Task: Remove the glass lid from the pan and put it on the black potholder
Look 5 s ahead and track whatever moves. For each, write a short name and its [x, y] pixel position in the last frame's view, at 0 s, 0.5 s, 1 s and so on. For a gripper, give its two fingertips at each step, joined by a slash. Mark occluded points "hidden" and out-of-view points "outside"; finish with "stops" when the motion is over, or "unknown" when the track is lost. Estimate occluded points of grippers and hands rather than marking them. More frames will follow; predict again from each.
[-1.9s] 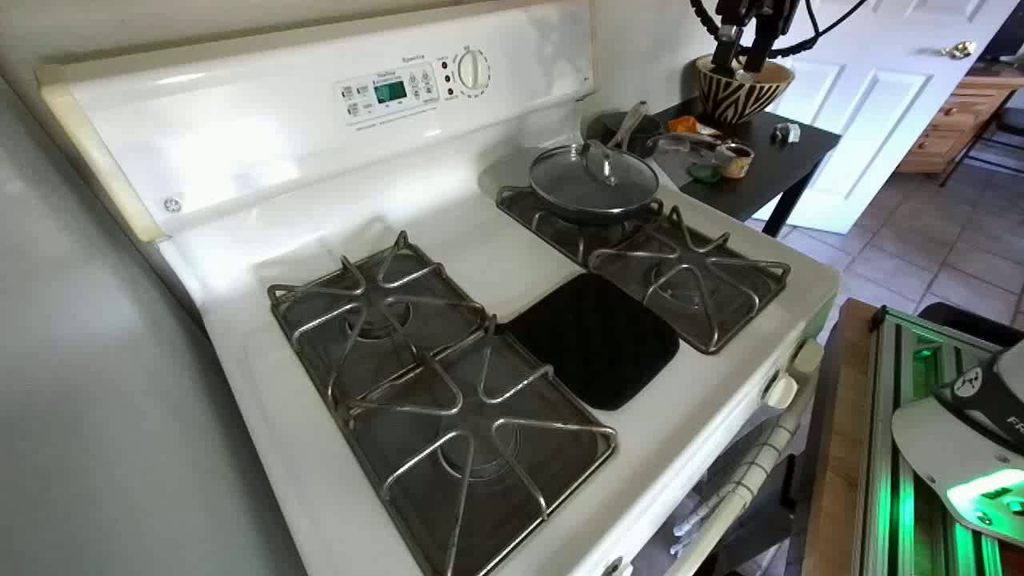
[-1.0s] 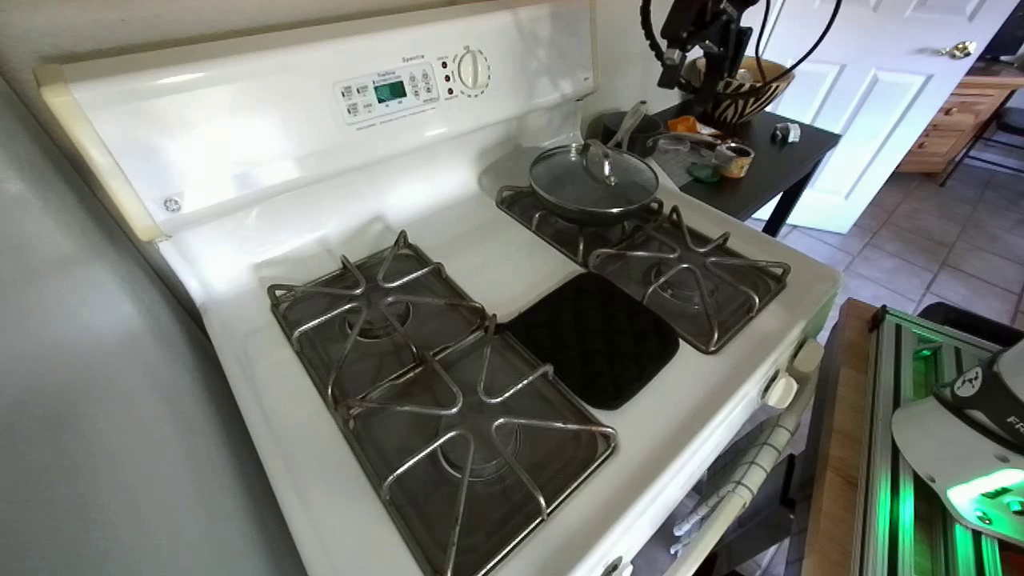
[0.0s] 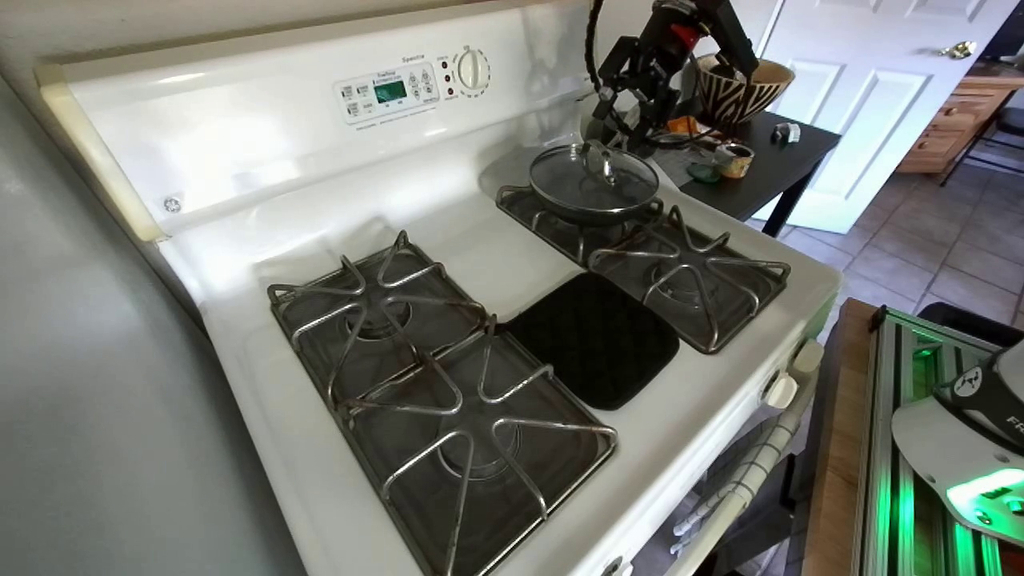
gripper: [632, 148]/[601, 123] [610, 157]/[579, 130] [591, 158]/[576, 145] [591, 160]/[571, 143] [588, 160]/[567, 143] [576, 161]/[574, 159] [573, 162]/[573, 162] [573, 162]/[573, 162] [573, 162]/[573, 162] [576, 158]/[576, 158] [578, 154]/[578, 154]

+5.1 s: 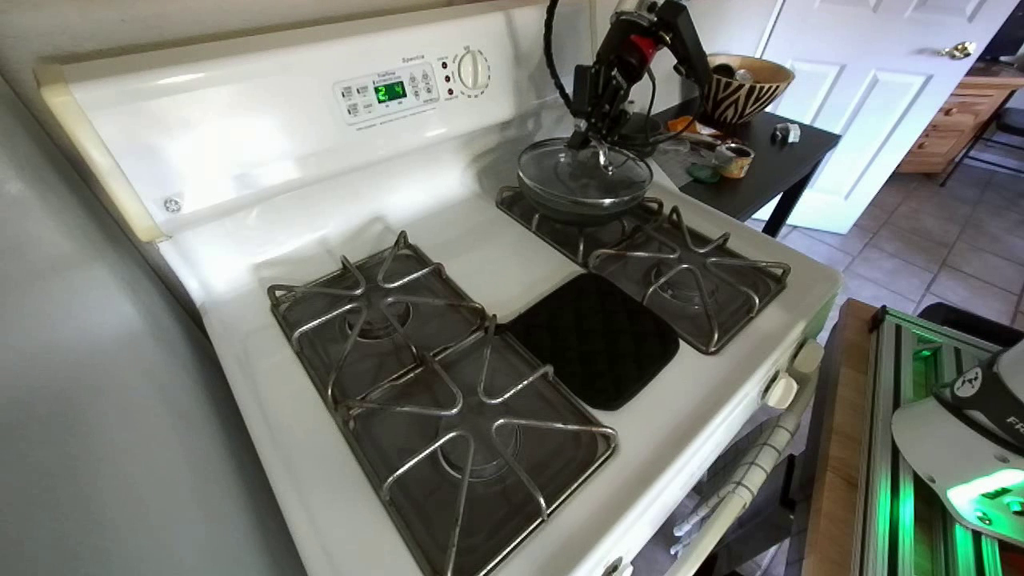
glass lid: [584, 171] [589, 171] [621, 194] [649, 231] [649, 263] [643, 295] [632, 314] [614, 327] [590, 338] [582, 341] [582, 338]
gripper: [578, 153]/[578, 153] [584, 153]/[584, 153] [615, 177]/[615, 177] [643, 205]/[643, 205] [655, 256]/[655, 256] [641, 284]/[641, 284] [632, 300]/[632, 300] [615, 315]/[615, 315] [593, 325]/[593, 325] [580, 327]/[580, 327] [584, 323]/[584, 323]

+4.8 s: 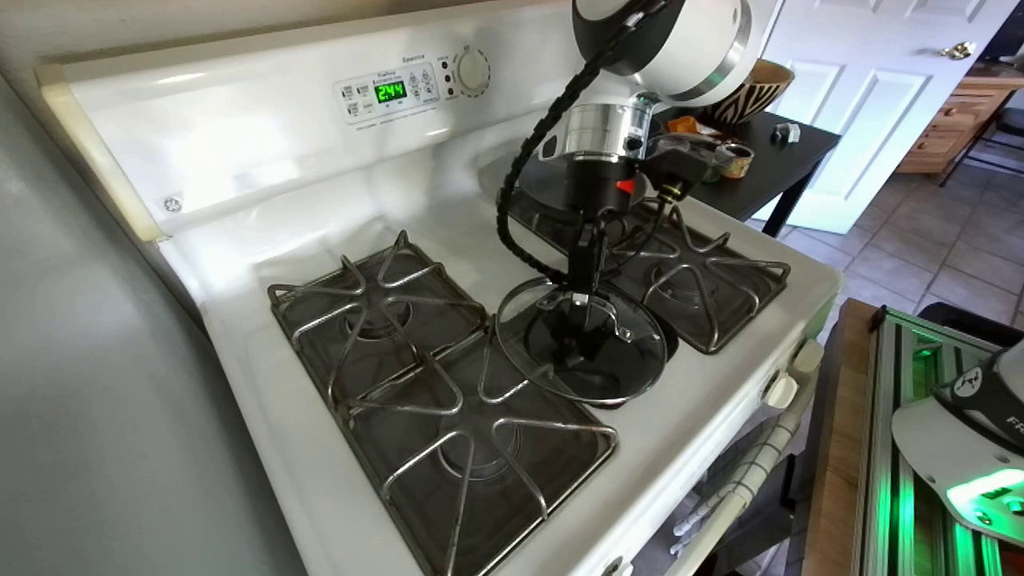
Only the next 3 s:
gripper: [581, 325]/[581, 325] [587, 321]/[587, 321] [592, 318]/[592, 318] [595, 316]/[594, 320] [593, 294]/[593, 311] [597, 240]/[602, 261] [618, 158]/[629, 174]

